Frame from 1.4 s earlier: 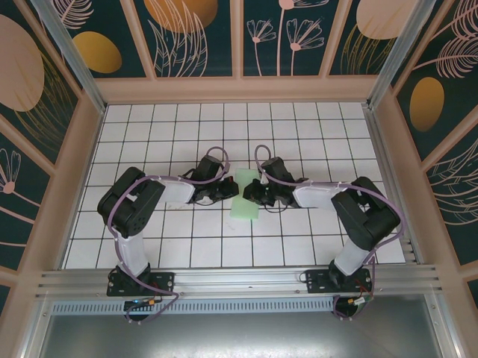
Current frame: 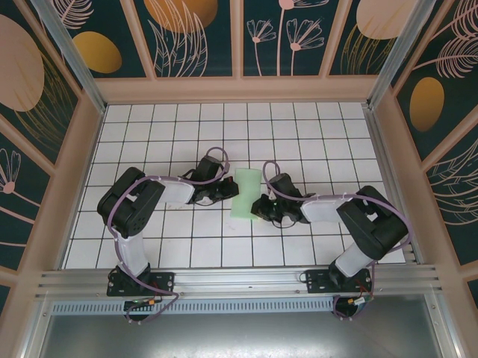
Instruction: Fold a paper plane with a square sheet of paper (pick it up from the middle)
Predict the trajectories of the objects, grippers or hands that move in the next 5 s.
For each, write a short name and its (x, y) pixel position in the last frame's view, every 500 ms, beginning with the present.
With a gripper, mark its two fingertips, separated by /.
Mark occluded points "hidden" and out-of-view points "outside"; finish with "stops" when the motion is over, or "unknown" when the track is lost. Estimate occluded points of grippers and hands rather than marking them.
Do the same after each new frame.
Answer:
robot's left gripper: (238, 192)/(238, 192) (237, 192)/(238, 192) (237, 192)/(238, 192) (237, 192)/(238, 192) (237, 192)/(238, 192) (237, 192)/(238, 192) (236, 193)/(237, 193) (227, 183)/(234, 180) (225, 188)/(233, 184) (227, 191)/(235, 187) (229, 192)/(237, 187)
robot's right gripper: (252, 211)/(254, 212) (251, 209)/(254, 210) (253, 217)/(255, 218) (258, 175)/(260, 176) (257, 180)/(259, 182) (254, 164)/(256, 166) (255, 169)/(257, 171) (254, 171)/(261, 175) (252, 197)/(259, 200) stops

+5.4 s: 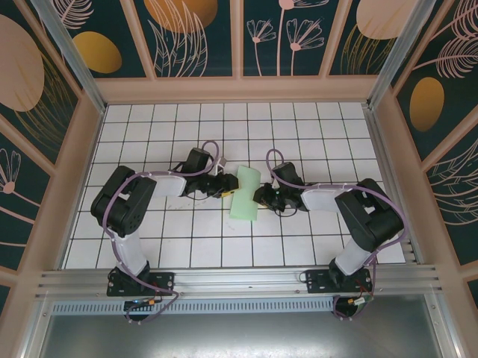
robot's left gripper: (234, 191)/(240, 187) (240, 190)/(240, 189) (240, 189)/(241, 188) (240, 188)/(241, 188) (240, 188)/(240, 188) (240, 188)/(240, 188) (223, 178)/(232, 173) (229, 198)/(234, 196) (236, 207)/(239, 206) (232, 210)/(234, 209) (232, 209)/(234, 209)
robot's right gripper: (255, 199)/(259, 202) (254, 198)/(259, 201) (241, 192)/(254, 194) (219, 212)/(236, 206) (227, 212)/(242, 206) (239, 210)/(242, 209) (245, 204)/(246, 204) (250, 202)/(250, 202) stops

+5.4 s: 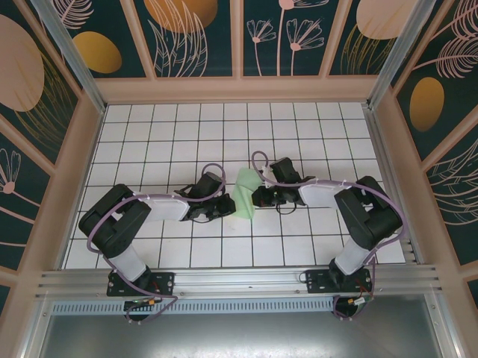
robot's left gripper: (232, 209)/(234, 209) (232, 209)/(234, 209) (232, 209)/(234, 209) (231, 208)/(235, 207) (236, 186)/(238, 185) (246, 184)/(248, 183) (243, 188)/(245, 187) (239, 192)/(241, 191) stops
robot's right gripper: (253, 201)/(254, 201) (253, 202)/(255, 202) (254, 202)/(255, 202) (253, 202)/(255, 202) (253, 202)/(255, 202) (253, 202)/(254, 202) (252, 201)/(254, 201) (251, 201)/(254, 201) (252, 190)/(257, 190) (242, 205)/(244, 205) (243, 206)/(245, 206)

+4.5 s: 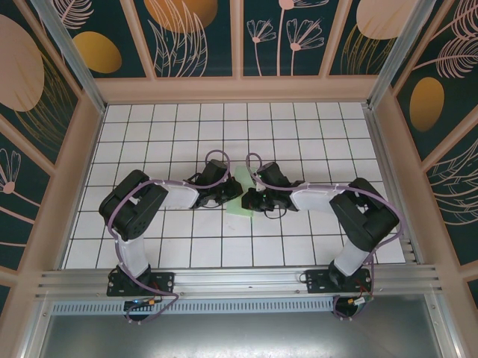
robot's right gripper: (242, 205)/(244, 205) (243, 206)/(245, 206) (238, 204)/(241, 204) (246, 208)/(247, 209) (247, 209)/(248, 210) (249, 214)/(251, 215) (254, 215)/(256, 215) (246, 208)/(247, 208) stops

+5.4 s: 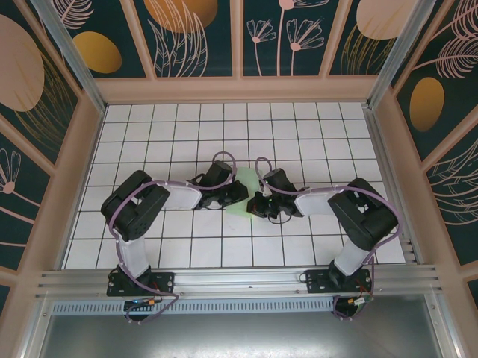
robot's left gripper: (244, 195)/(247, 194) (239, 190)/(242, 189) (227, 180)/(231, 179) (238, 182)/(242, 181) (238, 189)/(241, 188) (238, 189)/(240, 188) (238, 189)/(239, 188) (237, 188)/(241, 187) (237, 181)/(243, 179) (240, 185)/(244, 184) (239, 190)/(243, 189)
robot's right gripper: (248, 211)/(248, 211) (247, 210)/(248, 210) (247, 210)/(247, 210) (247, 210)/(247, 210) (247, 208)/(247, 208) (241, 202)/(241, 202) (246, 208)/(246, 208) (246, 202)/(247, 203) (248, 204)/(248, 204) (246, 205)/(246, 205) (245, 201)/(245, 201)

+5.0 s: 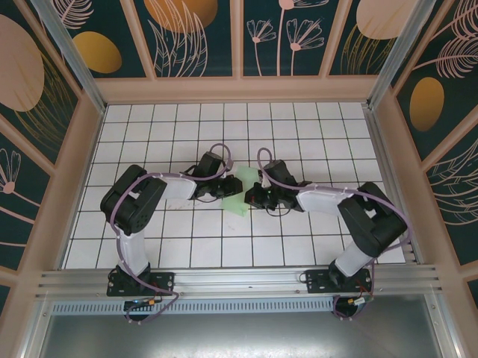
robot's left gripper: (239, 190)/(243, 189) (239, 190)/(243, 189) (239, 190)/(242, 189) (239, 190)/(242, 189) (239, 190)/(242, 189) (238, 190)/(242, 189) (241, 181)/(247, 179) (242, 188)/(247, 187) (240, 191)/(245, 190) stops
robot's right gripper: (245, 201)/(245, 201) (242, 210)/(242, 211) (241, 211)/(242, 211) (242, 212)/(242, 212) (240, 210)/(240, 211) (240, 215)/(240, 215) (248, 213)/(251, 214) (255, 203)/(263, 207) (253, 202)/(260, 207) (252, 200)/(258, 205) (249, 195)/(254, 200)

